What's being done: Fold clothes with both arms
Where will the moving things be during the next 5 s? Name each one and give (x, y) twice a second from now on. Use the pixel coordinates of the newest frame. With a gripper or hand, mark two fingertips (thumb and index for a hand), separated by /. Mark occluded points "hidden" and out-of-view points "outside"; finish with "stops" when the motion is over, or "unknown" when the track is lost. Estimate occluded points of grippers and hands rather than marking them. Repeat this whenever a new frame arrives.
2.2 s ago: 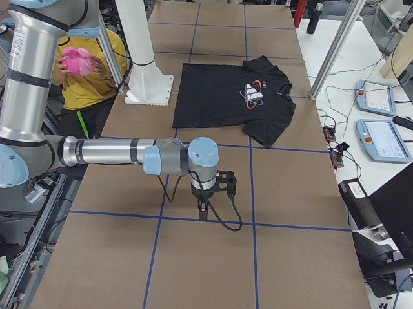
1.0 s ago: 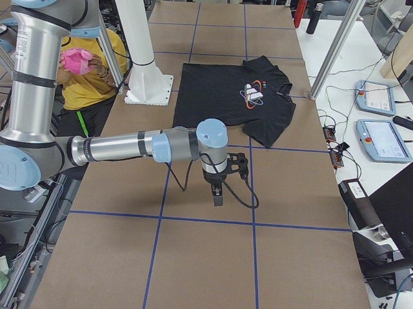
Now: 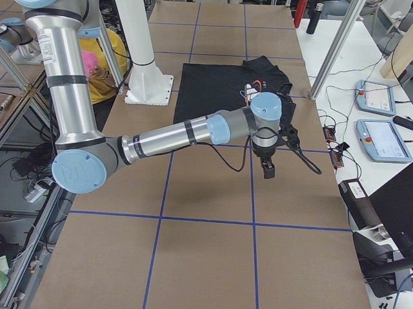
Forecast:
pink plush toy: (82, 63) (82, 65) (82, 67) (83, 69) (81, 70) (80, 71) (80, 71) (80, 67) (80, 63) (79, 60) (76, 56)
hand on the left: outside outside outside (68, 62)/(72, 71) (67, 64)/(73, 75) (66, 67)/(74, 79) (66, 68)/(74, 81) (65, 65)/(75, 76) (64, 62)/(75, 72) (65, 60)/(75, 68) (68, 58)/(75, 64)
hand on the right: (97, 66)/(90, 71) (98, 67)/(91, 73) (98, 67)/(92, 74) (99, 68)/(94, 75) (98, 65)/(91, 71) (96, 63)/(89, 66) (96, 61)/(88, 63) (98, 61)/(90, 64) (99, 62)/(91, 66) (98, 59)/(92, 65) (95, 54)/(91, 62)
robot's left gripper: outside (267, 12)/(260, 17) (268, 18)/(262, 23) stops
robot's right gripper: (260, 156)/(267, 176) (270, 141)/(276, 158) (275, 134)/(277, 150) (271, 135)/(271, 149) (272, 136)/(272, 148) (271, 138)/(271, 149) (271, 141)/(271, 147) (271, 142)/(271, 144) (275, 129)/(275, 129) (279, 107)/(279, 108) (277, 98)/(277, 99)

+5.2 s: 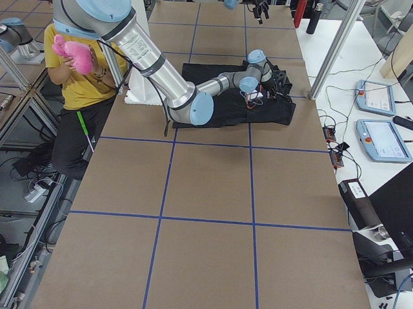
robot's left gripper: (267, 19)/(261, 24) (267, 20)/(261, 25) (268, 23)/(264, 29) (272, 39)/(270, 45) (269, 48)/(267, 55) (267, 53)/(266, 57) (266, 54)/(265, 58) (265, 54)/(264, 57) (263, 56)/(262, 59) stops
robot's right gripper: (276, 99)/(276, 99) (277, 93)/(275, 99) (282, 83)/(279, 94) (275, 103)/(274, 116) (267, 123)/(269, 138) stops

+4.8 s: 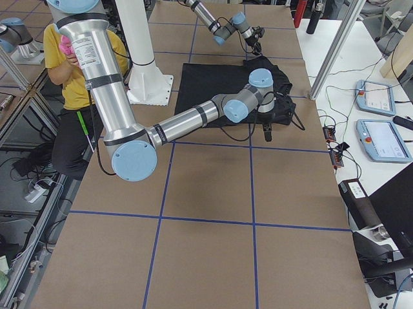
pink plush toy: (75, 48) (74, 47) (74, 46) (74, 47) (75, 47) (74, 49) (71, 54) (68, 60) (69, 60) (71, 60) (74, 59)
hand on the left: (71, 55)/(77, 60) (70, 52)/(76, 56) (70, 51)/(76, 54) (71, 52)/(77, 56) (72, 53)/(78, 57) (70, 55)/(76, 59) (63, 60)/(69, 63) (55, 65)/(63, 68) (56, 59)/(65, 63) (58, 53)/(67, 57) (60, 50)/(71, 54)
robot's left gripper: (262, 58)/(261, 59) (263, 55)/(263, 56) (264, 58)/(264, 59) (263, 75)/(263, 75) (263, 77)/(263, 78) (260, 65)/(259, 70) (245, 50)/(242, 55) (227, 44)/(224, 48) (207, 52)/(205, 56) (191, 59)/(189, 63) (185, 62)/(184, 66)
robot's right gripper: (267, 125)/(269, 140) (267, 125)/(269, 140) (267, 125)/(269, 140) (267, 125)/(269, 141) (267, 125)/(269, 141) (265, 120)/(265, 136) (243, 112)/(241, 127) (215, 108)/(212, 122) (195, 104)/(191, 118) (191, 103)/(187, 116) (191, 103)/(187, 116)

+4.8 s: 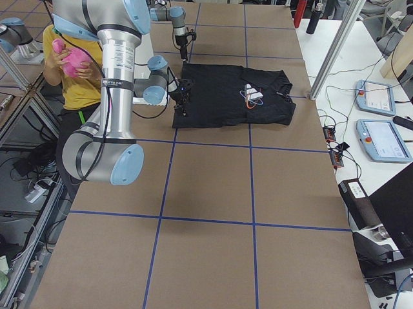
pink plush toy: (72, 59) (76, 59) (79, 59) (83, 61) (85, 62) (80, 63) (75, 65) stops
hand on the left: (59, 50)/(69, 53) (61, 50)/(72, 54) (63, 49)/(76, 54) (68, 48)/(82, 55) (71, 48)/(85, 56) (65, 51)/(78, 58) (59, 54)/(72, 59) (57, 56)/(69, 60) (56, 59)/(69, 60) stops
hand on the right: (89, 64)/(77, 70) (90, 67)/(76, 71) (91, 70)/(76, 72) (95, 71)/(79, 75) (97, 72)/(81, 77) (95, 72)/(78, 78) (92, 73)/(76, 79) (92, 69)/(77, 74) (93, 65)/(81, 68) (94, 68)/(83, 73) (94, 72)/(85, 77)
robot's right gripper: (191, 103)/(187, 116) (191, 103)/(187, 116) (191, 103)/(187, 116) (190, 104)/(186, 117) (184, 107)/(180, 120) (180, 113)/(176, 125) (179, 117)/(176, 128) (178, 123)/(176, 129) (177, 125)/(177, 127) (177, 126)/(177, 126) (178, 115)/(178, 115)

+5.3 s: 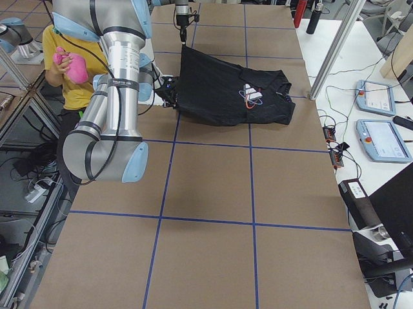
black T-shirt: (230, 91) (221, 89) (212, 86) (219, 89) (224, 91) (229, 92) (233, 93) (236, 92) stops
pink plush toy: (74, 66) (74, 74) (75, 82) (74, 79) (76, 73) (78, 66) (80, 59) stops
hand on the left: (59, 61)/(72, 61) (62, 69)/(71, 74) (65, 78)/(70, 86) (61, 75)/(66, 82) (62, 72)/(67, 77) (65, 68)/(70, 73) (68, 65)/(74, 69) (66, 63)/(73, 68) stops
hand on the right: (95, 75)/(86, 80) outside outside (91, 68)/(82, 72) (93, 66)/(85, 70) (96, 63)/(89, 68) (99, 61)/(93, 66) (95, 60)/(87, 64) (93, 58)/(82, 62) (95, 57)/(82, 61) (97, 57)/(84, 61)
robot's left gripper: (184, 48)/(184, 48) (182, 33)/(182, 33) (177, 28)/(177, 28) (205, 40)/(204, 40) (233, 37)/(233, 37) (246, 40)/(246, 40) (252, 49)/(252, 49) (256, 55)/(256, 55) (260, 61)/(260, 61) stops
robot's right gripper: (177, 106)/(177, 106) (163, 90)/(163, 91) (159, 85)/(159, 85) (177, 85)/(177, 86) (200, 90)/(200, 91) (220, 88)/(220, 88) (240, 88)/(240, 88) (257, 93)/(256, 94) (263, 103)/(263, 104) (265, 108)/(265, 108) (265, 110)/(265, 110)

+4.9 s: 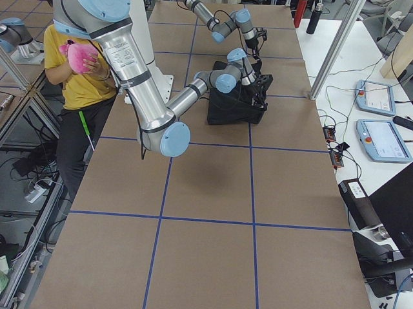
black T-shirt: (236, 95) (236, 96) (237, 96) (237, 97) (237, 97) (237, 97) (237, 97) (237, 97) (239, 93) (244, 82) (248, 73)
hand on the left: (68, 62)/(74, 70) (67, 57)/(73, 62) (65, 52)/(72, 55) (65, 48)/(71, 53) (63, 49)/(69, 55) (61, 50)/(67, 57) (59, 52)/(65, 60) (59, 51)/(64, 61) (58, 51)/(64, 62) (60, 52)/(65, 63) (61, 53)/(66, 64)
hand on the right: (96, 57)/(84, 61) (98, 56)/(87, 60) (100, 56)/(90, 59) (97, 61)/(86, 62) (95, 61)/(84, 65) (94, 62)/(83, 67) (92, 62)/(81, 68) (91, 64)/(78, 70) (92, 66)/(77, 72) (93, 68)/(79, 74) (94, 70)/(81, 75)
robot's left gripper: (259, 63)/(259, 63) (260, 63)/(259, 63) (259, 56)/(256, 62) (246, 48)/(241, 54) (229, 56)/(225, 60) (218, 63)/(214, 67) (217, 64)/(214, 67) (215, 66)/(215, 66) (215, 65)/(215, 65) (231, 55)/(231, 55) (262, 48)/(261, 49)
robot's right gripper: (265, 110)/(265, 110) (266, 110)/(264, 113) (266, 102)/(261, 114) (258, 102)/(254, 115) (256, 100)/(252, 113) (255, 100)/(251, 113) (255, 100)/(250, 113) (255, 100)/(250, 113) (255, 100)/(250, 113) (253, 99)/(249, 112) (251, 98)/(247, 111)

